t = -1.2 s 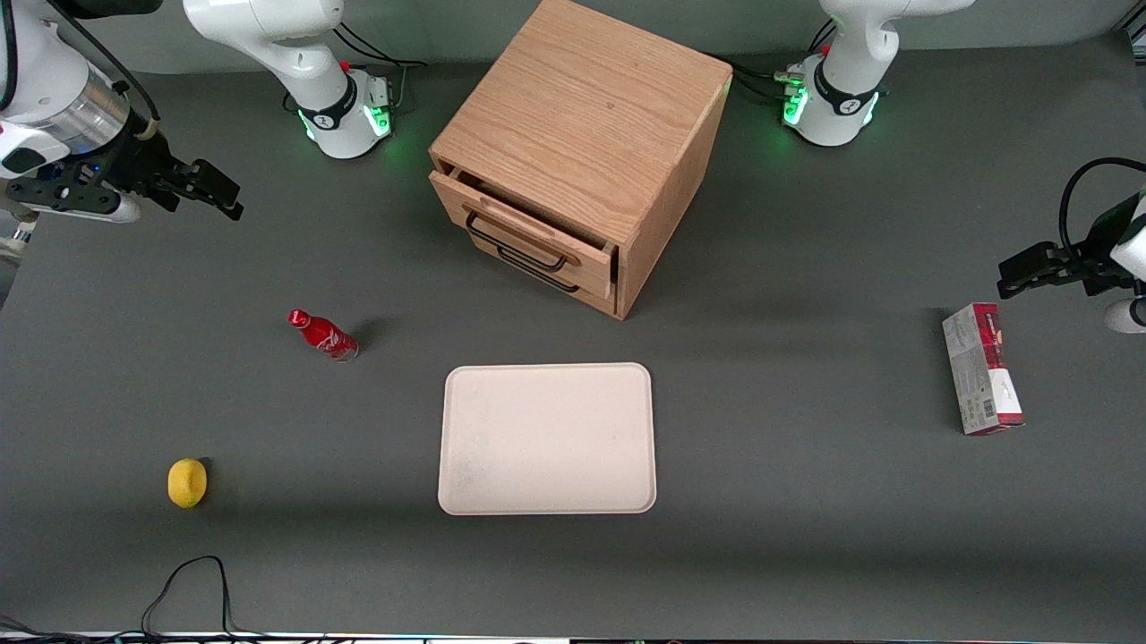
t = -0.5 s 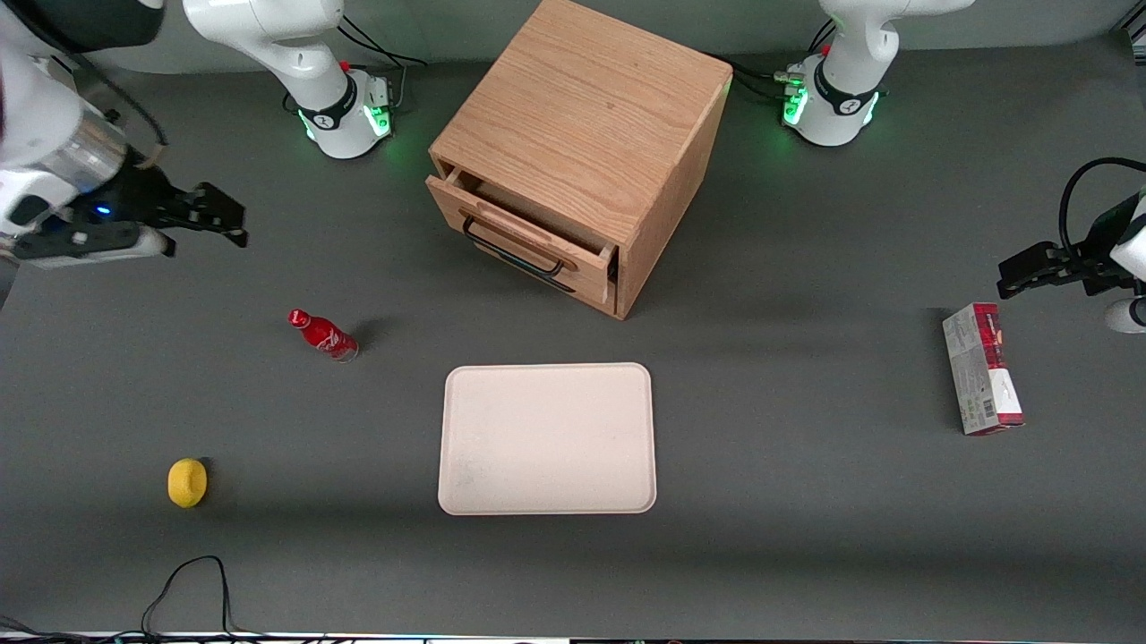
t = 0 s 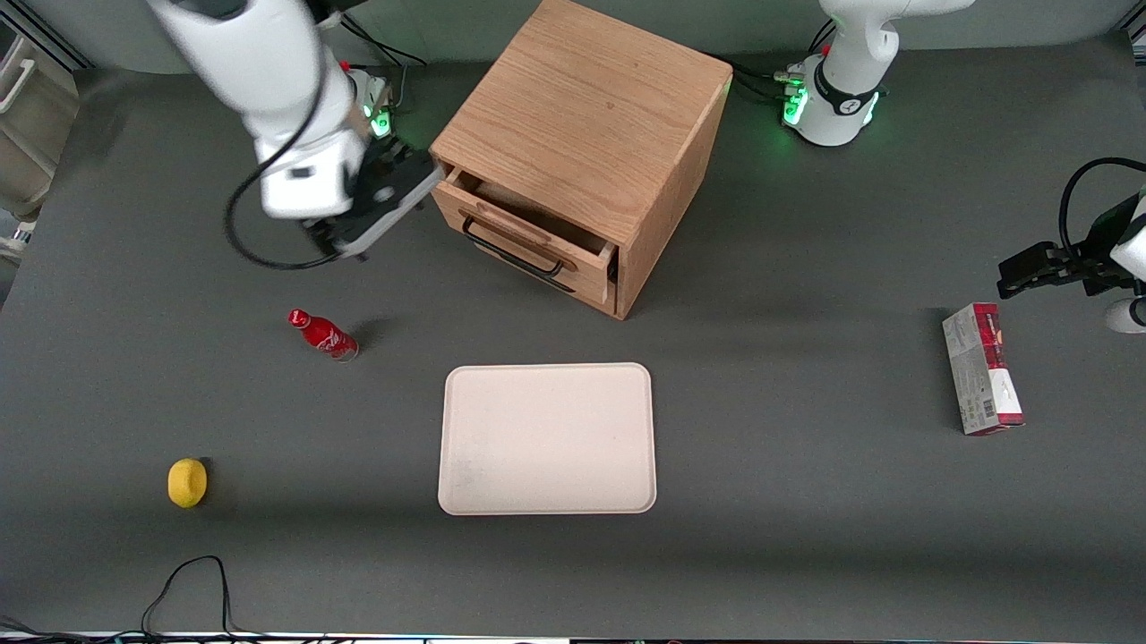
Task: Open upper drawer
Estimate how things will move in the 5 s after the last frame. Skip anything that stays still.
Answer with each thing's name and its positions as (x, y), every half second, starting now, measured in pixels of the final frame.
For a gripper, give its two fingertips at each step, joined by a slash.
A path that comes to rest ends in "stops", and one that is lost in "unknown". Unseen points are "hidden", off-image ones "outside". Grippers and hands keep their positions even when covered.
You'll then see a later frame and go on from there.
wooden upper drawer with black handle: (553, 179) (553, 179) (553, 179) (553, 180) (547, 190) (540, 202) (534, 212) (528, 222) (523, 231) (521, 234) (511, 251)
gripper: (364, 254)/(416, 207) (450, 241)/(484, 189) (492, 287)/(518, 236) (496, 290)/(522, 239) (492, 299)/(516, 247) (478, 314)/(500, 260) (469, 323)/(492, 269) (457, 339)/(479, 284) (448, 353)/(468, 297) (443, 367)/(463, 312) (430, 380)/(451, 325)

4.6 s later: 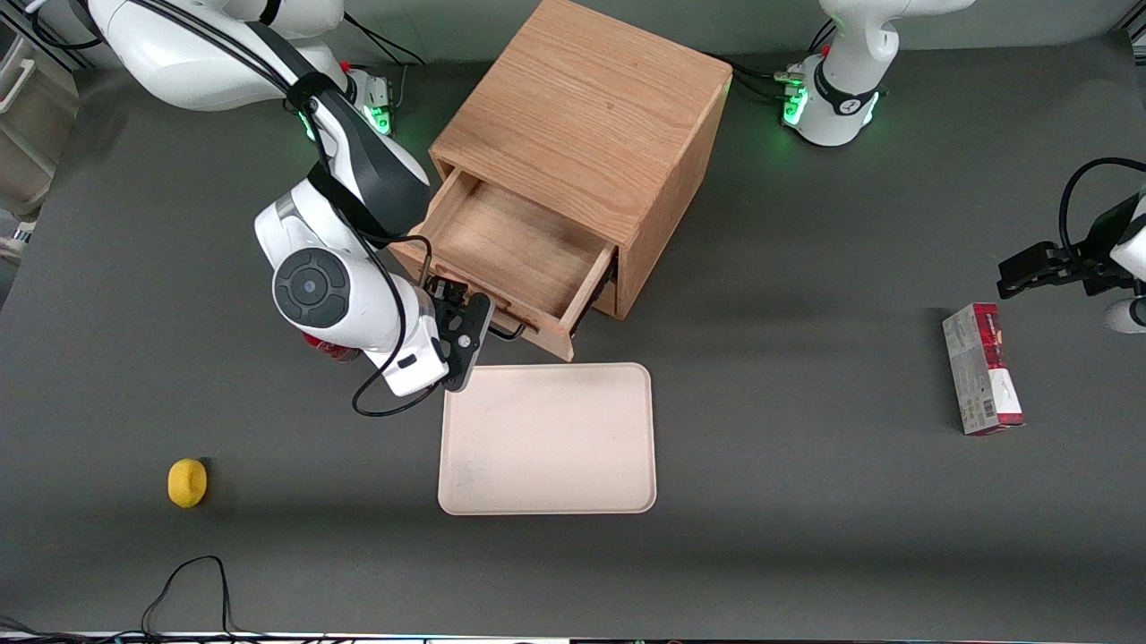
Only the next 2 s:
wooden upper drawer with black handle: (521, 234) (505, 260) (489, 288) stops
gripper: (444, 367)/(464, 312) (415, 392)/(437, 336) (351, 429)/(382, 373) (243, 405)/(295, 356) (134, 266)/(198, 250)

